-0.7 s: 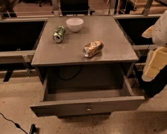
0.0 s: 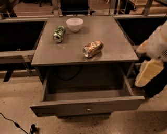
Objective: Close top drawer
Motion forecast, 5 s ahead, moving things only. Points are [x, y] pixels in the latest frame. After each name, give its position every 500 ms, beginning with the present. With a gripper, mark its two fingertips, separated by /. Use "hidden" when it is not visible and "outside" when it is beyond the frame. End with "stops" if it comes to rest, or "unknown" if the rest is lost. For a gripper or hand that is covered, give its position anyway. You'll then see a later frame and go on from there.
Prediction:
gray top drawer: [87, 89] [87, 89] [87, 89] [87, 89] [87, 89] [86, 88] [86, 85] [86, 82] stops
robot gripper with yellow fingers: [137, 51]/[138, 85] [128, 77]/[128, 95] [118, 103]/[119, 105] [115, 108]/[115, 111] [111, 114]/[112, 116] [110, 107]/[111, 120] [110, 99]/[114, 125] [109, 95]/[114, 126] [106, 99]/[109, 115] [105, 101]/[106, 106] [105, 100]/[106, 103]

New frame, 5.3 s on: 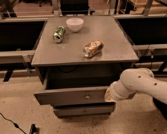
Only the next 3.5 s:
gray top drawer: [86, 81] [85, 78] [85, 76] [85, 74] stops
robot gripper with yellow fingers: [105, 99]/[106, 101] [105, 93]/[108, 106] [104, 86]/[110, 112] [104, 83]/[111, 113] [106, 86]/[108, 102] [107, 87]/[108, 94] [107, 84]/[108, 97] [106, 82]/[109, 99]

